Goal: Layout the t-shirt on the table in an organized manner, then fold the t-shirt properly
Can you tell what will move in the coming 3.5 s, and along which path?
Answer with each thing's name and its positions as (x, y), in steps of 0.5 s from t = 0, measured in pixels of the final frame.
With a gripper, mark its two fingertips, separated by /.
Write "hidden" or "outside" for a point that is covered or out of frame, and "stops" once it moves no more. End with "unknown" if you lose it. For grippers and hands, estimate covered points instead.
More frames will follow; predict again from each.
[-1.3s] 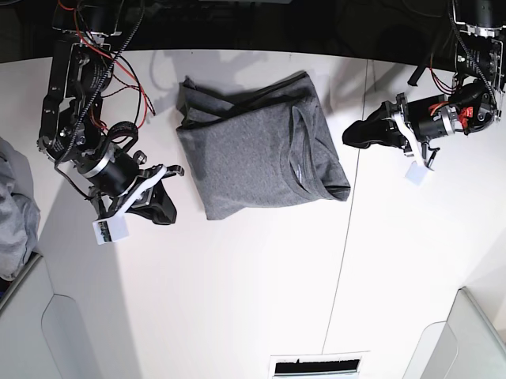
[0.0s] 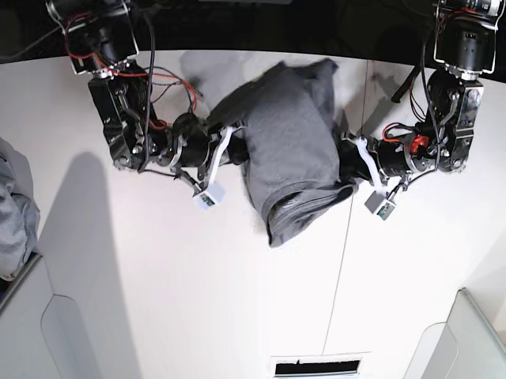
dark grey t-shirt: (290, 147) (295, 141) (300, 134) stops
robot's left gripper: (329, 168)/(328, 168) (348, 203)/(347, 202) (321, 163)/(321, 163) (311, 124)/(311, 124) (319, 154)/(318, 153) (374, 149)/(373, 149) (403, 42)/(403, 42) outside
robot's right gripper: (248, 167)/(248, 167) (260, 165)/(260, 165) (277, 227)/(277, 227) (274, 227)/(274, 227) (227, 249)/(227, 249) (170, 154)/(170, 154) (166, 41)/(166, 41) outside

